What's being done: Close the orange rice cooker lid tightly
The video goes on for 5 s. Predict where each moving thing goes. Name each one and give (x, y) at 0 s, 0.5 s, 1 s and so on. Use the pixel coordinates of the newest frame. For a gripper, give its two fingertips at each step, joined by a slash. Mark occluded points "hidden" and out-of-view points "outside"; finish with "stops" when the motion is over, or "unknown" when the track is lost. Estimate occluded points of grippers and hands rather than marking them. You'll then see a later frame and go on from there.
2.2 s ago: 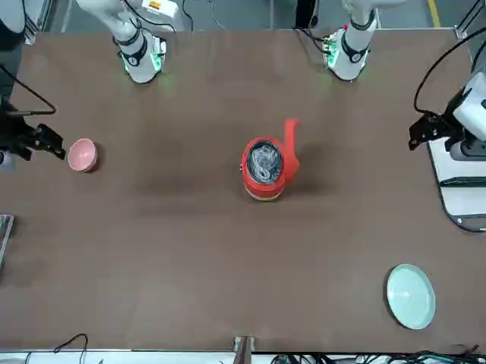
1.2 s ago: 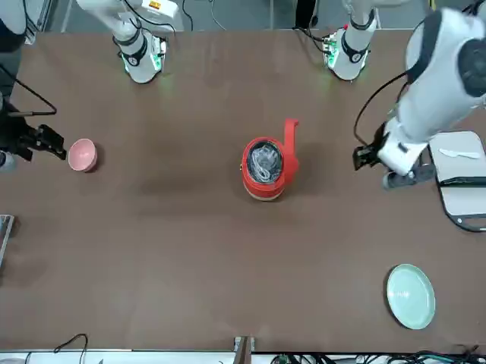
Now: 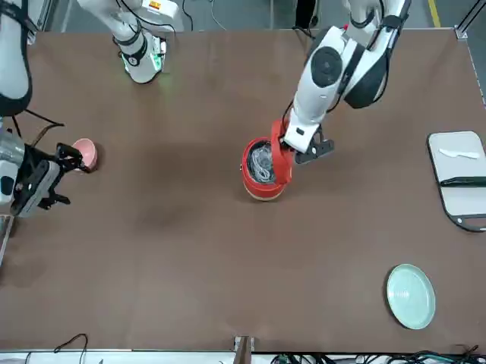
orange rice cooker lid: (279, 150) (266, 155) (266, 158) stops
left gripper: (89, 170)/(70, 202) (121, 200)/(113, 236) (165, 199)/(158, 233) (196, 192)/(190, 223) (207, 174)/(204, 204) (222, 166)/(221, 190) (230, 162)/(228, 183) (235, 157)/(232, 178) (237, 155)/(235, 176) stops
right gripper: (281, 145)/(284, 147) (262, 145)/(265, 147) (259, 154)/(262, 156) (259, 160)/(262, 162) (294, 164)/(299, 167) (360, 162)/(363, 164) (384, 162)/(387, 165) (398, 165)/(400, 167) (406, 164)/(408, 166) (402, 165)/(405, 167) (400, 165)/(402, 168)

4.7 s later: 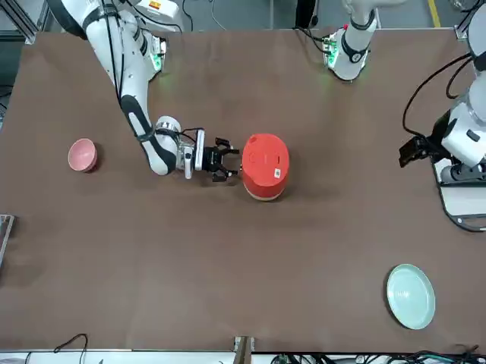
left gripper: (239, 152)/(238, 173) (241, 155)/(238, 176) (243, 155)/(241, 176) (244, 155)/(242, 175) (244, 158)/(242, 174) (244, 161)/(243, 173) (244, 161)/(243, 174) (235, 166)/(232, 184) (220, 174)/(216, 199) (197, 187)/(191, 217) (166, 210)/(152, 239)

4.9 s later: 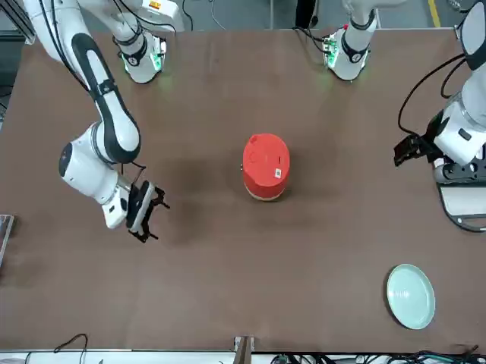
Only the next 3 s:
left gripper: (169, 208)/(158, 239) (153, 220)/(131, 241) (141, 208)/(118, 225) (129, 196)/(106, 209) (113, 183)/(87, 192) (91, 167)/(62, 174) (74, 155)/(41, 160)

